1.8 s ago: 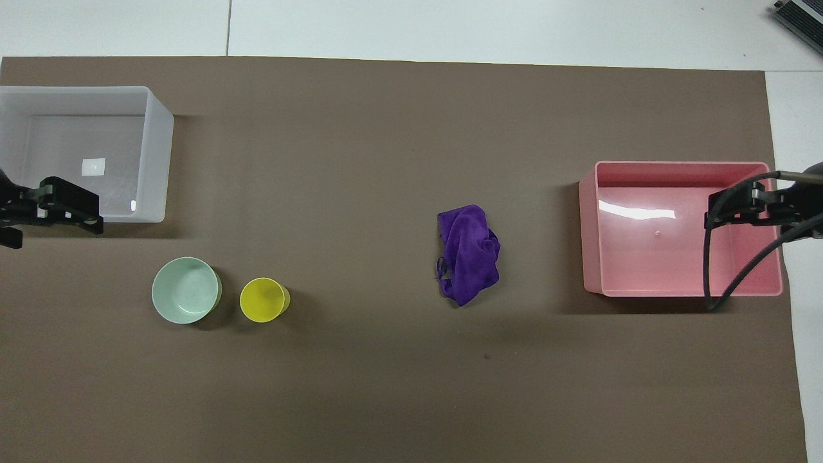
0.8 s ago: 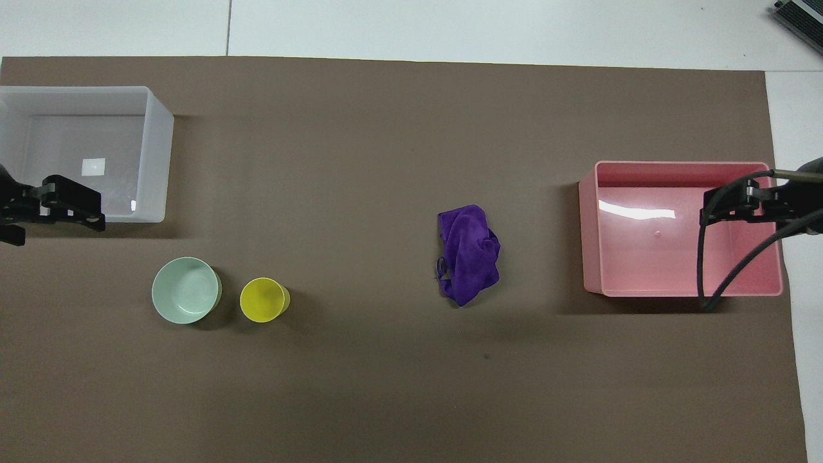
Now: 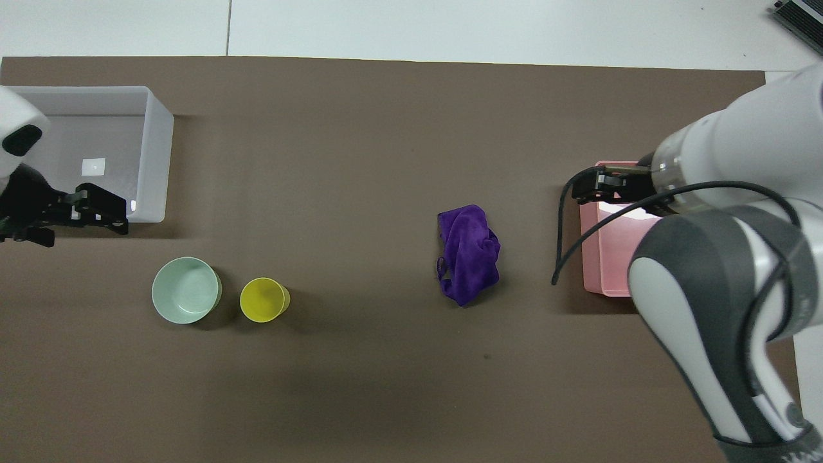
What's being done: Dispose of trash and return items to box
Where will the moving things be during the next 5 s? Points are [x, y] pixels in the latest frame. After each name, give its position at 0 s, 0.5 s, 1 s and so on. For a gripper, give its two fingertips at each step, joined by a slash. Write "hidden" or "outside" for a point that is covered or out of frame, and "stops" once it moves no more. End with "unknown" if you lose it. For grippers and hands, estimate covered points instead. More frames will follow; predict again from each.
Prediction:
mint green bowl: [186, 291] [186, 291] [186, 291] [190, 294] [163, 288] [81, 223] [48, 168] [68, 153] [91, 159] [99, 162] [99, 162]
purple cloth: [468, 255] [468, 255] [468, 255] [468, 255] [499, 243] [596, 229] [667, 222] [678, 226] [644, 239] [630, 244] [630, 244]
robot's left gripper: [130, 226]/[64, 237] [171, 266]/[120, 276] [182, 291]/[137, 301] [168, 299]/[160, 301] [141, 294]/[139, 294] [40, 235]/[38, 235] [16, 166]/[14, 166] [49, 158]/[48, 158] [73, 162]/[51, 165] [103, 143]/[53, 144] [183, 216]/[129, 214]
robot's right gripper: [620, 207]/[560, 200] [526, 229]/[475, 225] [503, 254]/[458, 253] [486, 261]/[464, 260] [504, 252]/[501, 252] [608, 237]/[605, 236] [695, 229]/[691, 228] [684, 234]/[680, 233] [674, 244]/[658, 239] [721, 239]/[665, 223] [745, 225]/[677, 211]

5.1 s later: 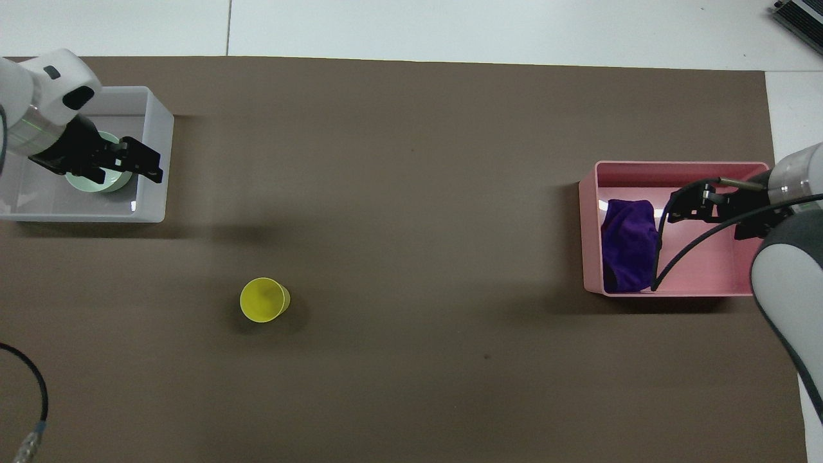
yellow cup: [265, 300] [265, 300] [261, 294] [239, 269] [146, 208] [63, 136] [76, 147] [87, 153] stops
robot's left gripper: [201, 239]/[148, 236] [259, 305]/[213, 297] [252, 291]/[244, 290] [193, 245]/[191, 245] [55, 169]/[53, 169] [52, 141]/[51, 141] [66, 156]/[64, 156] [72, 141]/[42, 146] [61, 147]/[3, 154] [98, 189]/[28, 196] [86, 209]/[6, 209]

